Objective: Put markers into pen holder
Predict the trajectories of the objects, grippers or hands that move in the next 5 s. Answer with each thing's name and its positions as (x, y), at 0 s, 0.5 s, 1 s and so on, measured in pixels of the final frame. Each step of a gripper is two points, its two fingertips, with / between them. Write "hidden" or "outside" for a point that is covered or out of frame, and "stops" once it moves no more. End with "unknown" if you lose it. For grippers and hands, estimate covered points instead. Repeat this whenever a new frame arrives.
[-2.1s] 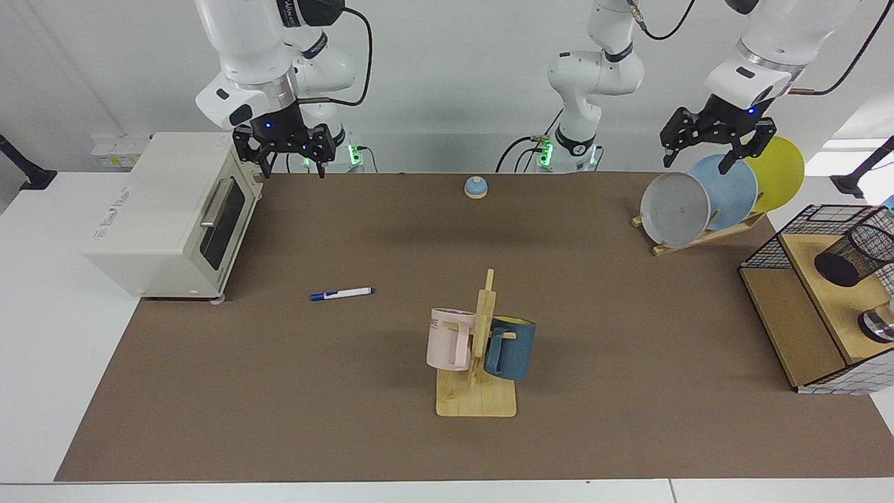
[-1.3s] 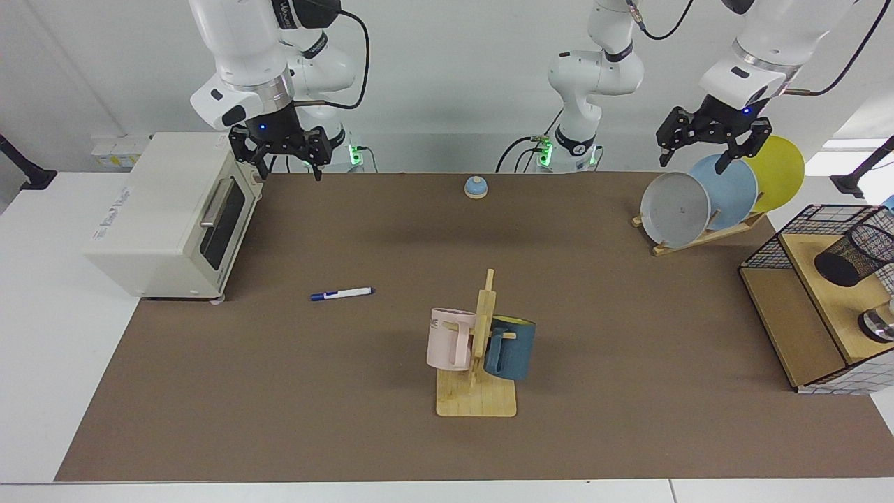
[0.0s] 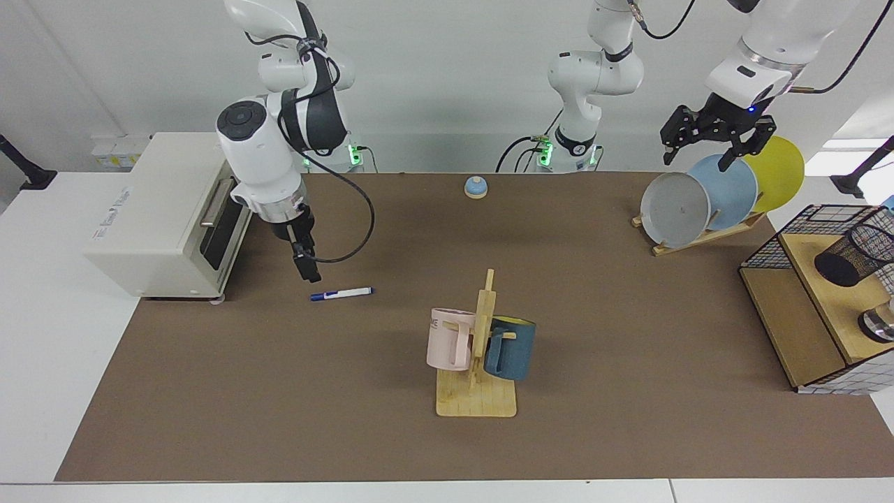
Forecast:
white marker with blue cap: (342, 293) (342, 293) (342, 293) (342, 293) (342, 293) (342, 293) (342, 295) (341, 299) (334, 270) (346, 228) (411, 196)
robot's left gripper: (668, 162)/(719, 167) (664, 159)/(715, 165) (664, 158)/(715, 164) (666, 156)/(716, 162) (669, 156)/(719, 162) (668, 157)/(718, 162) (667, 156)/(716, 161) (667, 156)/(716, 161) (664, 155)/(713, 161) (659, 154)/(709, 160) (641, 152)/(690, 162)
robot's right gripper: (310, 248)/(315, 279) (322, 264)/(326, 294) (329, 276)/(331, 306) (336, 278)/(339, 307) (342, 282)/(347, 308) (336, 285)/(339, 310) (338, 293)/(340, 306) (338, 298)/(339, 303) (332, 268)/(333, 274) (342, 228)/(343, 233) (406, 198)/(407, 203)

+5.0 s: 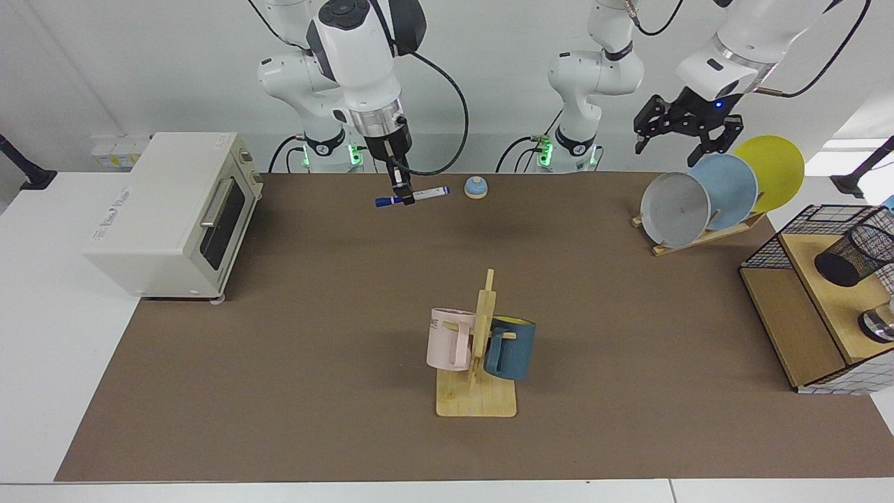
white marker with blue cap: (412, 196) (457, 187) (459, 188) (465, 184) (468, 182) (466, 185) (465, 189) (465, 190) (465, 190) (467, 193) (484, 202)
robot's left gripper: (640, 151)/(689, 162) (579, 150)/(616, 181) (531, 158)/(551, 191) (492, 171)/(504, 204) (481, 174)/(490, 203) (481, 176)/(490, 202) (479, 177)/(487, 201) (478, 183)/(482, 197) (480, 189)/(482, 195) (479, 189)/(482, 195) (496, 197)/(499, 203)
robot's right gripper: (407, 197)/(408, 203) (454, 187)/(455, 192) (455, 189)/(456, 194) (461, 185)/(463, 189) (465, 181)/(467, 186) (463, 185)/(464, 189) (461, 189)/(462, 194) (462, 190)/(463, 195) (462, 190)/(464, 195) (459, 181)/(466, 200) (421, 178)/(441, 201)

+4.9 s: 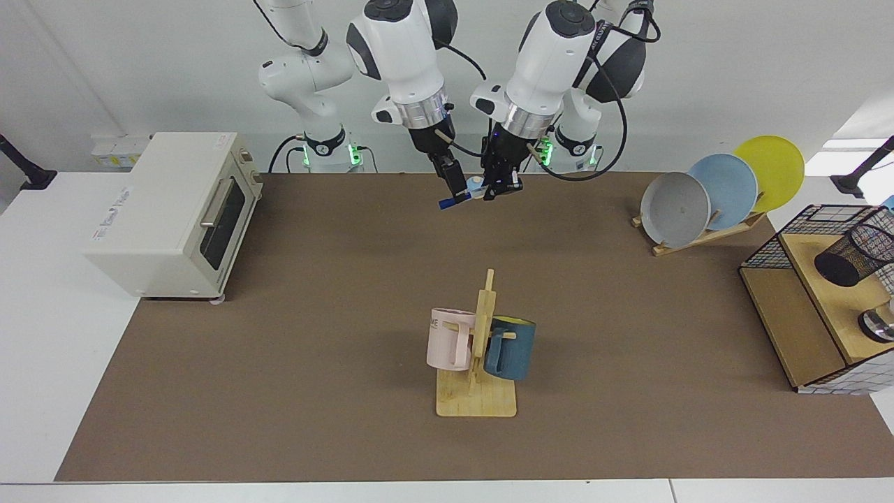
white marker with blue cap: (471, 196) (520, 217) (602, 220) (651, 208) (734, 196) (846, 192) (891, 203) hidden (884, 246) (873, 251) (861, 253)
robot's left gripper: (486, 192)/(489, 198) (533, 211)/(538, 217) (615, 209)/(622, 214) (663, 194)/(671, 199) (745, 175)/(754, 179) (882, 163)/(892, 168) outside outside outside outside (881, 241)/(886, 248)
robot's right gripper: (443, 176)/(459, 201) (354, 173)/(387, 188) (297, 186)/(342, 191) (273, 182)/(323, 183) (264, 186)/(315, 188) stops

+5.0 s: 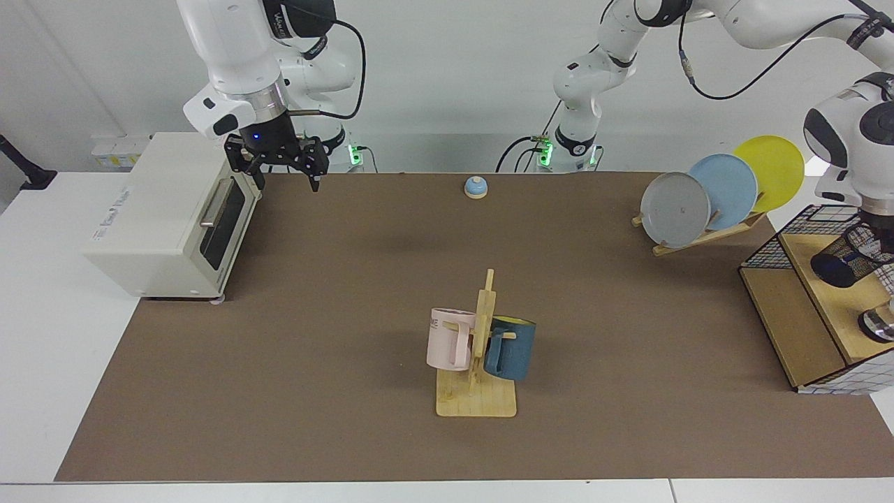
robot's left gripper: (881, 241)/(886, 248) (878, 242)/(883, 248) (880, 241)/(886, 248) (888, 233)/outside outside outside outside (817, 195)/(858, 212) (724, 180)/(776, 201) (680, 168)/(730, 179) (670, 164)/(720, 172)

